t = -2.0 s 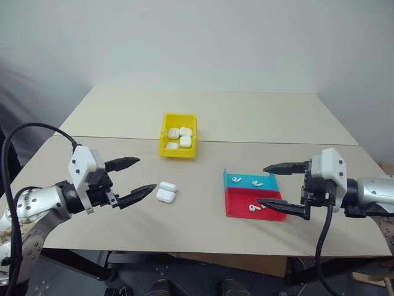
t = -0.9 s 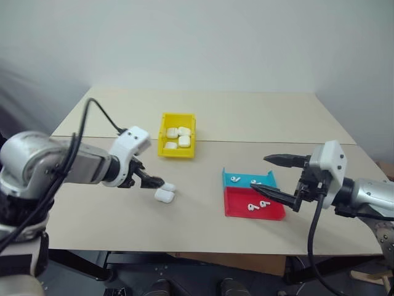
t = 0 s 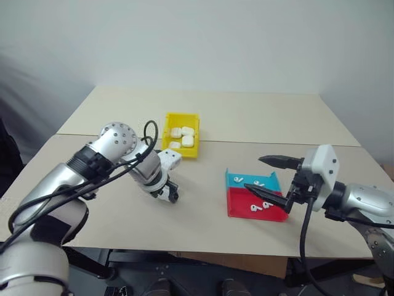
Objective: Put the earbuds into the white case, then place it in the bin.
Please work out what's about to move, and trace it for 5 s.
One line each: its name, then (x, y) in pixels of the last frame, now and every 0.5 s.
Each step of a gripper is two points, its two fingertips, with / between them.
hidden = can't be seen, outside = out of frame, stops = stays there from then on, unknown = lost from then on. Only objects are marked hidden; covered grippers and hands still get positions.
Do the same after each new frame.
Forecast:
white earbud charging case: (166, 192) (166, 192) (166, 186) (177, 167) (197, 174) (205, 183) (203, 182) (201, 181) (203, 181) (217, 156) (219, 153)
white earbud: (254, 208) (254, 208) (254, 208) (254, 208) (254, 208) (254, 208) (254, 208) (254, 208) (244, 178) (237, 124) (227, 132)
left gripper: (156, 194)/(175, 200) (158, 195)/(176, 201) (158, 188)/(174, 194) (170, 165)/(187, 180) (198, 165)/(207, 192) (205, 171)/(214, 203) (204, 171)/(213, 202) (202, 170)/(211, 202) (204, 171)/(213, 202) (218, 151)/(228, 176) (220, 148)/(230, 174)
right gripper: (258, 159)/(244, 184) (258, 159)/(243, 185) (258, 163)/(244, 190) (261, 174)/(254, 200) (260, 192)/(257, 209) (256, 201)/(258, 213) (254, 204)/(255, 212) (253, 205)/(253, 210) (243, 177)/(242, 180) (236, 120)/(231, 125) (228, 127)/(221, 132)

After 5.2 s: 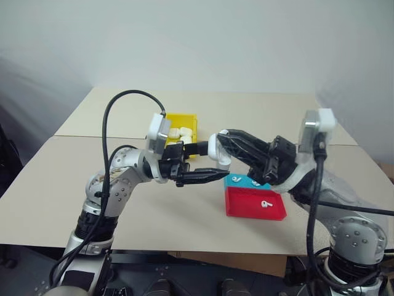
white earbud charging case: (220, 152) (219, 153) (215, 152) (207, 148) (206, 149) (207, 156) (209, 159) (210, 158) (216, 155) (222, 154) (219, 157)
white earbud: (223, 135) hidden hidden (211, 141) (209, 143) (211, 149) (212, 152) (214, 152) (221, 148) (227, 148) (224, 151)
white earbud: (257, 183) hidden hidden (257, 183) (257, 183) (256, 183) (255, 182) (254, 172) (252, 142) (238, 146) (230, 155)
left gripper: (220, 147)/(230, 173) (220, 147)/(230, 174) (216, 146)/(226, 172) (208, 142)/(218, 167) (206, 144)/(218, 168) (208, 149)/(220, 176) (209, 152)/(222, 181) (211, 152)/(222, 181) (217, 149)/(227, 178) (222, 148)/(232, 176) (220, 151)/(229, 178)
right gripper: (224, 130)/(217, 136) (226, 130)/(215, 141) (236, 125)/(223, 141) (253, 126)/(244, 144) (251, 163)/(255, 179) (253, 176)/(257, 186) (253, 178)/(255, 185) (252, 170)/(252, 176) (253, 139)/(248, 145) (239, 143)/(232, 150) (232, 151)/(224, 159)

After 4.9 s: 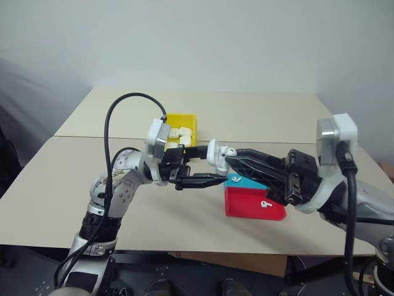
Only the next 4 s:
white earbud charging case: (219, 157) (220, 158) (219, 156) (224, 156) (237, 162) (220, 148) (189, 115) (184, 129) (184, 141)
white earbud: (224, 150) (225, 152) (225, 150) (229, 151) (244, 161) hidden hidden hidden hidden
white earbud: (231, 154) (227, 158) (224, 160) (229, 161) (246, 171) hidden hidden hidden hidden
left gripper: (220, 150)/(228, 178) (221, 152)/(230, 179) (220, 150)/(228, 178) (224, 151)/(233, 177) (236, 155)/(247, 180) (216, 141)/(228, 160) (183, 113)/(199, 119) (171, 130)/(185, 139) (154, 149)/(169, 176)
right gripper: (233, 150)/(225, 158) (229, 153)/(220, 162) (227, 154)/(219, 170) (239, 154)/(235, 163) (221, 150)/(220, 153) (236, 145)/(234, 148) (241, 131)/(240, 133) (241, 146)/(240, 149) (248, 179)/(247, 181)

